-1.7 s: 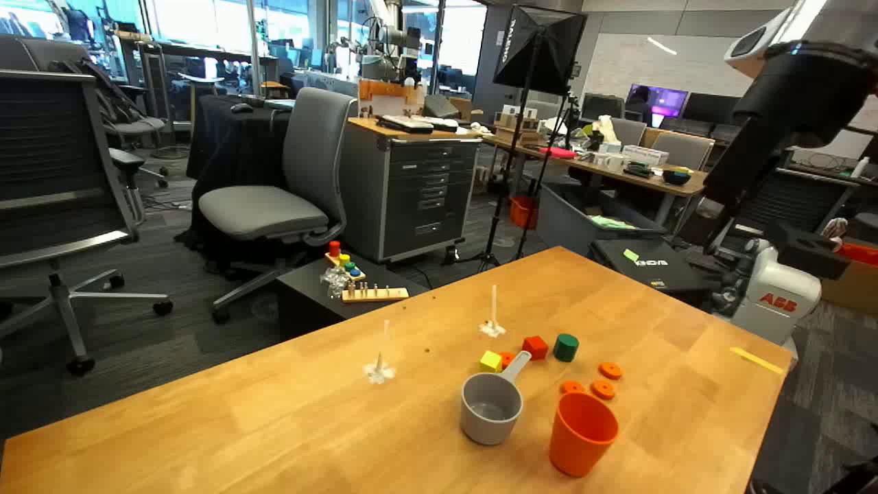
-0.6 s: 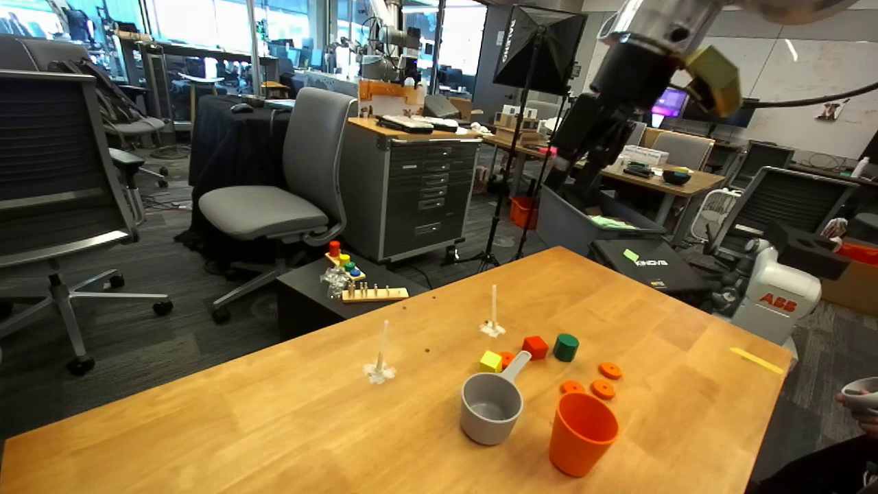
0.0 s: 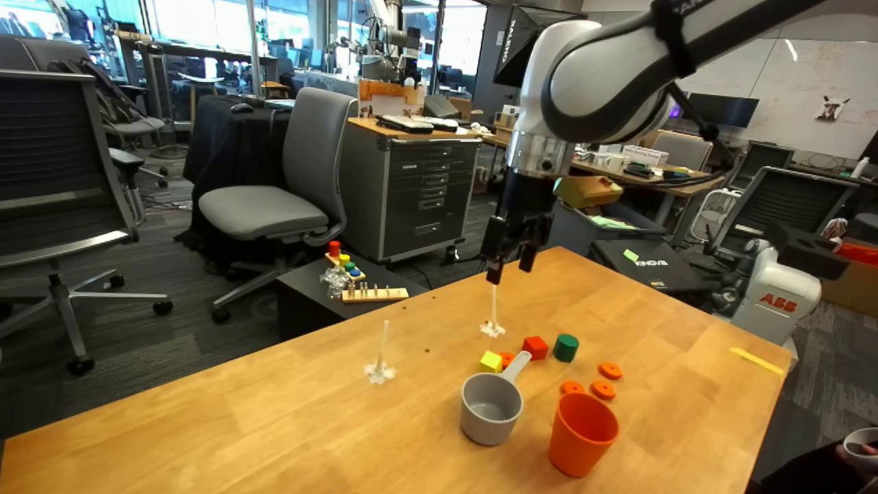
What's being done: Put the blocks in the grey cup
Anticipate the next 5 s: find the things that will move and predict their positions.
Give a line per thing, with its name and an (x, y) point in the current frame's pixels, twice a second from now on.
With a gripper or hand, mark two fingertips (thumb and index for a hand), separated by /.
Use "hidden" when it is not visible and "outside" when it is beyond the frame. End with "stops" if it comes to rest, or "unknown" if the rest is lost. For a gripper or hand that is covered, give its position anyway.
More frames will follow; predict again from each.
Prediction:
operator's hand: (861, 447)/(840, 449) outside outside outside outside (838, 344)/(818, 354) (849, 359)/(827, 368) (855, 365)/(829, 367) (851, 355)/(823, 348) (856, 355)/(831, 348) (871, 367)/(851, 365)
gripper: (524, 271)/(494, 283) (493, 304)/(463, 322) (504, 315)/(476, 336) (516, 324)/(489, 346) (528, 329)/(501, 349) (530, 323)/(502, 342) (514, 321)/(487, 340) (497, 356)/(471, 382) (496, 362)/(470, 389) (491, 352)/(465, 379) (501, 353)/(477, 379)

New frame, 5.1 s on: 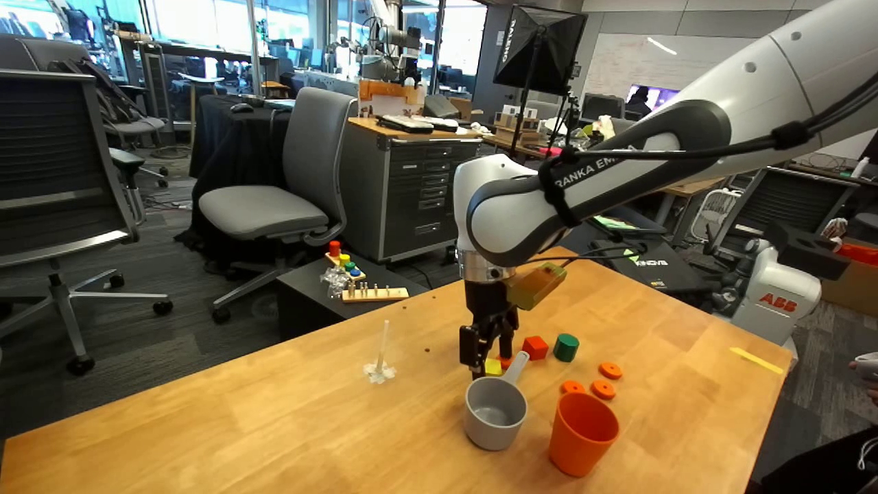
yellow cube: (492, 368) (495, 368) (497, 366) (479, 342) (467, 338) (487, 390) (496, 416) stops
operator's hand: (874, 369)/(855, 368) (875, 354)/(862, 357) (875, 331)/(867, 338) outside outside outside outside outside outside (876, 361)/(868, 377) (875, 366)/(861, 379)
gripper: (506, 357)/(482, 382) (505, 370)/(489, 388) (504, 372)/(493, 384) (482, 329)/(471, 340) (467, 336)/(453, 348) (508, 396)/(495, 410) (534, 385)/(513, 408) (560, 347)/(532, 372) (586, 319)/(554, 334) (574, 328)/(538, 335) (557, 343)/(521, 350)

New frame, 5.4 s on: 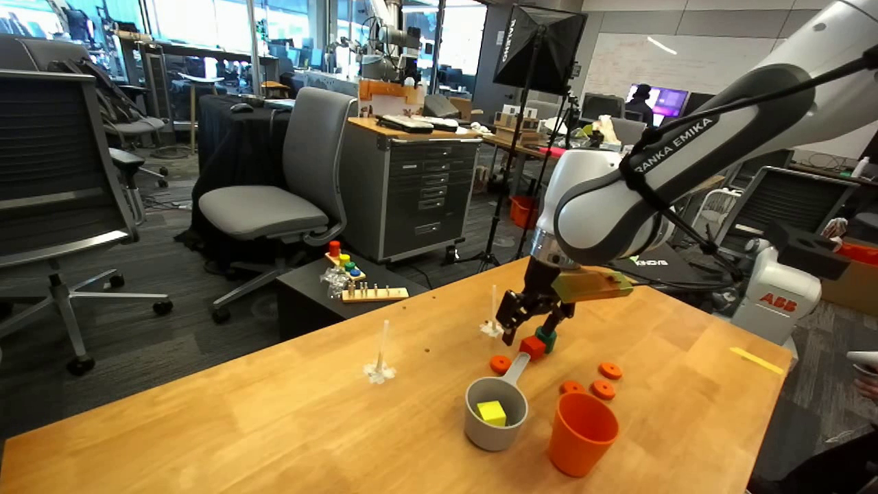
red block: (532, 347) (531, 349) (530, 349) (530, 349) (530, 349) (530, 349) (530, 349) (529, 349) (524, 345) (497, 308) (479, 327)
green cylinder block: (545, 339) (542, 339) (543, 340) (543, 340) (543, 340) (543, 340) (543, 341) (542, 342) (538, 337) (515, 301) (501, 318)
operator's hand: (874, 369)/(856, 381) outside outside (864, 339)/(841, 329) (846, 353)/(819, 345) (842, 360)/(814, 353) (849, 365)/(823, 364) (860, 365)/(837, 371) (868, 332)/(850, 341) outside outside
gripper: (544, 338)/(508, 344) (542, 338)/(506, 345) (566, 329)/(532, 343) (599, 320)/(573, 342) (579, 312)/(557, 337) (563, 320)/(541, 345) (554, 323)/(532, 347) (548, 341)/(530, 362) (547, 339)/(529, 359) (520, 298)/(501, 317) (502, 301)/(482, 323)

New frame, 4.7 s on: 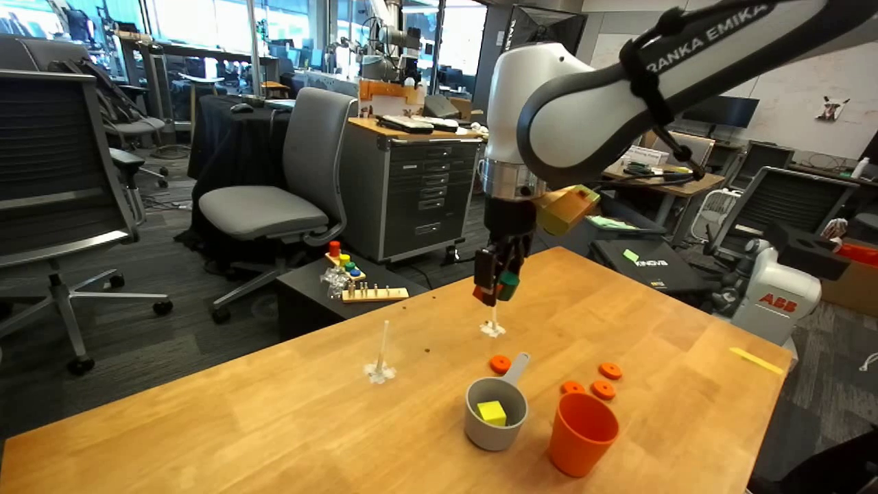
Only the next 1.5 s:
red block: (486, 292) (475, 345) (490, 398) (498, 424)
green cylinder block: (505, 285) (500, 334) (511, 383) (488, 403)
gripper: (511, 284)/(491, 303) (502, 328)/(482, 353) (517, 376)/(498, 408) (530, 371)/(508, 408)

